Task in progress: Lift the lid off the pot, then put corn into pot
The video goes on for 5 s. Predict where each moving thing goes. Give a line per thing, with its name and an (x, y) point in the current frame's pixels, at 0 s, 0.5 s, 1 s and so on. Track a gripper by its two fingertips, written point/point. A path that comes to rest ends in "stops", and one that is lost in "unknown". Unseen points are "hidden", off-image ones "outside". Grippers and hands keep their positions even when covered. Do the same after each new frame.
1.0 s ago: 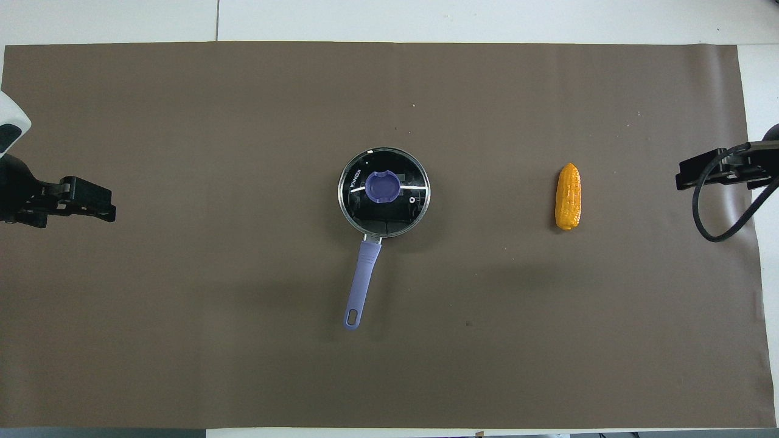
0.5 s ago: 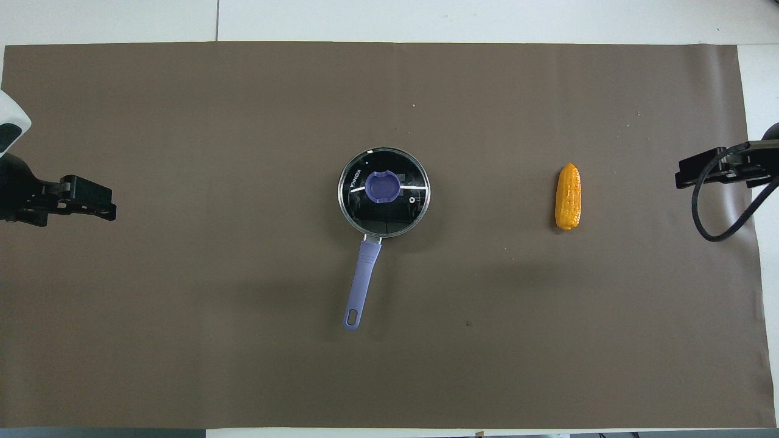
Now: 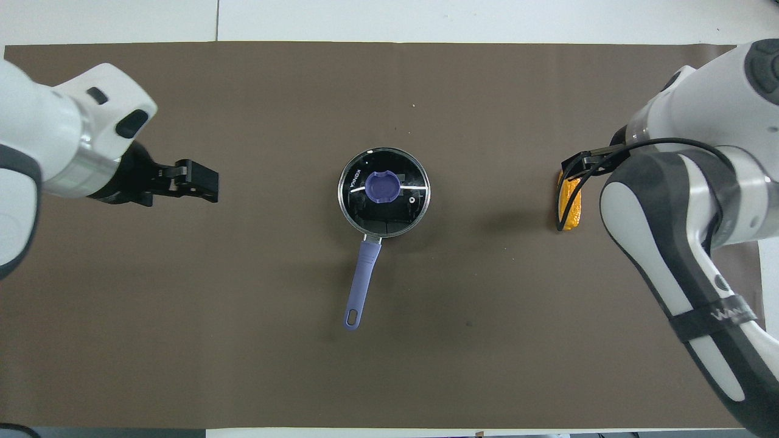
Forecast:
glass lid with purple knob: (383, 191) (383, 191) (383, 191) (383, 191) (383, 191) (383, 191) (383, 191) (385, 191) (354, 185) (208, 167) (152, 196)
yellow corn cob: (568, 197) (568, 197) (568, 197) (568, 197) (564, 198) (563, 198) (561, 198) (539, 179) (508, 174) (452, 175) hidden
robot's left gripper: (208, 193)/(147, 198) (371, 167)/(319, 171) (401, 176)/(351, 176) (405, 179)/(356, 178) (405, 183)/(357, 182) (404, 185)/(361, 184) (400, 185)/(366, 184) (400, 185)/(366, 185) (377, 171)/(339, 174) (170, 145)/(132, 149) (145, 190)/(114, 192)
robot's right gripper: (626, 166)/(573, 174) (598, 191)/(553, 197) (588, 200)/(554, 204) (583, 202)/(551, 207) (574, 205)/(556, 207) (573, 205)/(556, 208) (573, 207)/(556, 209) (561, 184)/(541, 187) (528, 183)/(509, 185) (429, 193)/(408, 194) (398, 197)/(378, 197)

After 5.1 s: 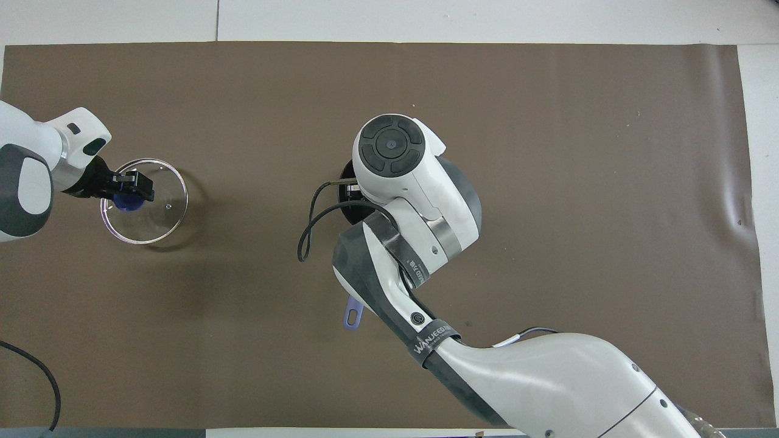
robot's left gripper: (147, 194)/(116, 195) (143, 204)/(112, 206) (143, 204)/(113, 206) (145, 203)/(115, 203) (152, 196)/(109, 196) (168, 164)/(117, 165) (131, 191)/(71, 192) (126, 219)/(65, 219) (99, 213)/(32, 212) stops
robot's right gripper: (397, 195)/(378, 196) (396, 196)/(377, 196) (396, 197)/(377, 197) (397, 197)/(378, 198) (416, 183)/(369, 184) (548, 136)/(489, 140) (684, 141)/(615, 146) (715, 176)/(649, 188) (737, 186)/(671, 194) (751, 192)/(684, 199) (758, 194)/(692, 198)

